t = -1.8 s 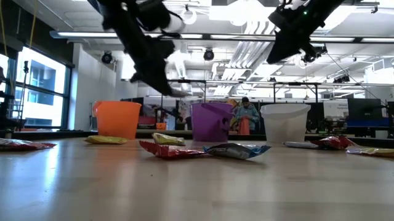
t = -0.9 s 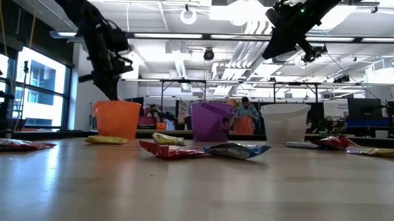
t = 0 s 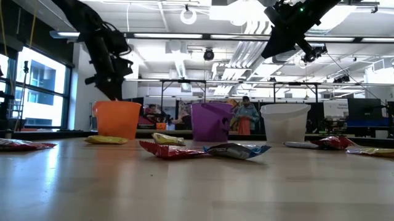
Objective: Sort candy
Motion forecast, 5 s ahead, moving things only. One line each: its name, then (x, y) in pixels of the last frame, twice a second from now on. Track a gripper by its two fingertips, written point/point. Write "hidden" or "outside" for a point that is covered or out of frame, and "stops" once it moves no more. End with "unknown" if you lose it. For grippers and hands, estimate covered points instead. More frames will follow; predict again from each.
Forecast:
red candy packet: (334, 142) (334, 142) (334, 142) (334, 142) (334, 142) (328, 134) (270, 94) hidden hidden hidden hidden
robot's left gripper: (115, 101)/(120, 101) (123, 74)/(125, 73) (122, 60)/(122, 60) (135, 77)/(135, 77) (137, 78)/(137, 78) (137, 78)/(137, 78) (137, 78)/(137, 78) (139, 77)/(139, 77) (139, 77)/(139, 77) (141, 82)/(141, 82) (145, 121)/(147, 119)
robot's right gripper: (263, 56)/(264, 57) (261, 55)/(262, 56) (261, 55)/(262, 56) (287, 77)/(289, 79) (341, 139)/(351, 141) (340, 143)/(341, 143) (264, 81)/(264, 81) (223, 89)/(223, 89) (215, 107)/(215, 107) (214, 99)/(219, 100) (234, 77)/(234, 77)

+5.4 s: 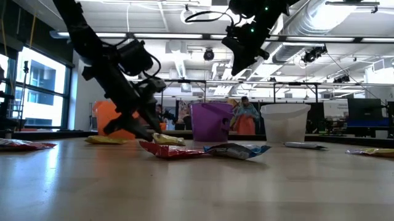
yellow candy packet: (168, 139) (180, 120) (186, 82) (189, 60) (192, 54) (193, 48) (221, 52) (278, 85) (286, 102) (288, 107) hidden
robot's left gripper: (153, 140)/(161, 134) (171, 133)/(172, 133) (186, 68)/(186, 68) (185, 57)/(185, 57) (187, 51)/(187, 51) (188, 43)/(188, 43) (185, 55)/(186, 49) (183, 47)/(184, 41) (178, 63)/(179, 59) (176, 68)/(177, 64) (141, 60)/(141, 57)
robot's right gripper: (233, 75)/(233, 75) (224, 65)/(224, 65) (199, 57)/(200, 59) (194, 44)/(202, 57) (195, 43)/(202, 55) (195, 42)/(196, 43) (221, 47)/(221, 48) (281, 84)/(281, 84) (285, 101)/(286, 102) (279, 96)/(285, 96) (264, 77)/(264, 77)

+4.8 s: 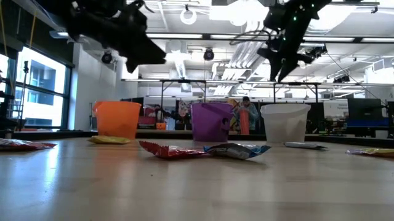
red candy packet: (22, 145) (22, 145) (22, 145) (23, 143) (28, 140) (72, 111) (146, 73) (192, 68) (213, 87) hidden hidden
robot's left gripper: (165, 61)/(166, 56) (93, 69)/(93, 68) (9, 93)/(15, 90) outside/(1, 129) outside/(2, 145) (64, 116)/(65, 115) (147, 73)/(148, 72) (193, 68)/(193, 67) (213, 100)/(213, 100) (210, 101)/(214, 98) (204, 80)/(204, 80)
robot's right gripper: (272, 81)/(279, 82) (257, 79)/(258, 79) (262, 73)/(262, 73) (262, 71)/(262, 71) (262, 71)/(262, 71) (262, 71)/(262, 71) (262, 71)/(262, 71) (262, 71)/(262, 71) (260, 70)/(260, 70) (259, 69)/(259, 69) (258, 67)/(258, 67)

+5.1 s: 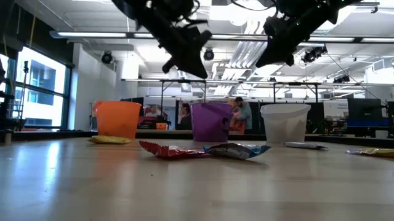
blue and silver candy packet: (237, 150) (237, 150) (237, 150) (226, 141) (199, 118) (177, 98) (163, 82) (159, 73) (159, 75) (130, 68) (108, 97)
robot's left gripper: (205, 77)/(206, 77) (172, 71)/(172, 71) (138, 68)/(138, 68) (130, 65)/(130, 65) (116, 87)/(116, 87) (140, 90)/(144, 76) (148, 83)/(150, 71) (153, 80)/(153, 80) (150, 72)/(150, 72) (123, 62)/(123, 62) (106, 90)/(106, 90)
robot's right gripper: (257, 66)/(257, 66) (255, 56)/(255, 56) (261, 86)/(268, 99) (241, 155)/(257, 161) (235, 146)/(238, 147) (178, 88)/(179, 89) (172, 81)/(172, 81) (165, 73)/(171, 76) (169, 51)/(184, 57) (171, 54)/(187, 59) (172, 59)/(187, 63)

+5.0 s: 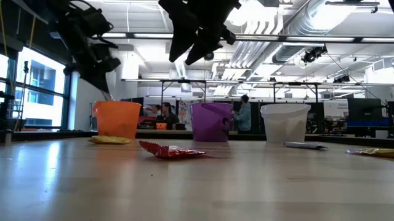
yellow candy packet: (376, 152) (376, 152) (376, 152) (376, 152) (376, 152) (376, 152) (376, 152) (376, 152) (378, 149) (357, 126) (318, 116)
robot's left gripper: (106, 90)/(106, 90) (104, 89)/(111, 89) (109, 67)/(111, 67) (114, 53)/(114, 53) (132, 51)/(132, 51) (125, 59)/(125, 59) (124, 64)/(124, 64) (125, 72)/(125, 72) stops
robot's right gripper: (172, 59)/(187, 63) (167, 57)/(183, 62) (186, 69)/(187, 70) (190, 59)/(190, 59) (175, 54)/(175, 54) (206, 73)/(206, 73) (350, 102)/(350, 102) outside outside (362, 129)/(362, 129) (270, 82)/(270, 82)

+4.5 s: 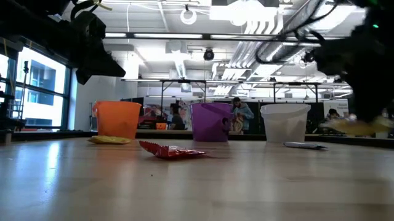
yellow candy packet: (357, 126) (318, 116) (279, 105) hidden hidden hidden hidden hidden hidden hidden hidden
robot's left gripper: (125, 74)/(125, 74) (126, 72)/(126, 72) (126, 71)/(126, 71) (126, 71)/(126, 71) (126, 72)/(126, 72) (126, 72)/(126, 72) (126, 72)/(126, 72) (125, 72)/(125, 72) (125, 72)/(125, 72) (125, 72)/(125, 72) (127, 52)/(127, 52)
robot's right gripper: (362, 129)/(362, 129) (270, 82)/(270, 82) (276, 103)/(276, 103) (276, 109)/(283, 110) (263, 87)/(264, 87) (334, 76)/(336, 78) outside outside outside outside (284, 103)/(285, 103)

